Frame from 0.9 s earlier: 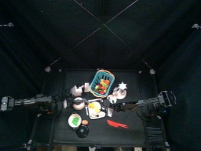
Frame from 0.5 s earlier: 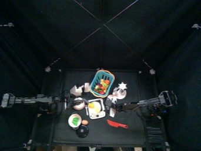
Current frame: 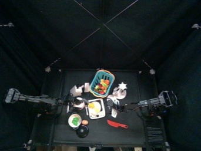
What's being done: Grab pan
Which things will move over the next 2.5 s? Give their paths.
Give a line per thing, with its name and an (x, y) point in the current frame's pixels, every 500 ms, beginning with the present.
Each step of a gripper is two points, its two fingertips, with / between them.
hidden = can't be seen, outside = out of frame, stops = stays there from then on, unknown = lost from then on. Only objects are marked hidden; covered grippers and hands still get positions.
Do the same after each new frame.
yellow toy pepper: (91, 106) (91, 106) (91, 106) (91, 106) (91, 106) (93, 109)
left gripper: (80, 104)/(82, 101) (79, 106)/(81, 102) (79, 106)/(81, 102) (79, 106)/(81, 102) (79, 106)/(82, 102) (83, 108)/(84, 106)
right gripper: (107, 109)/(108, 102) (107, 109)/(108, 102) (104, 109)/(106, 103) (101, 108)/(101, 102) stops

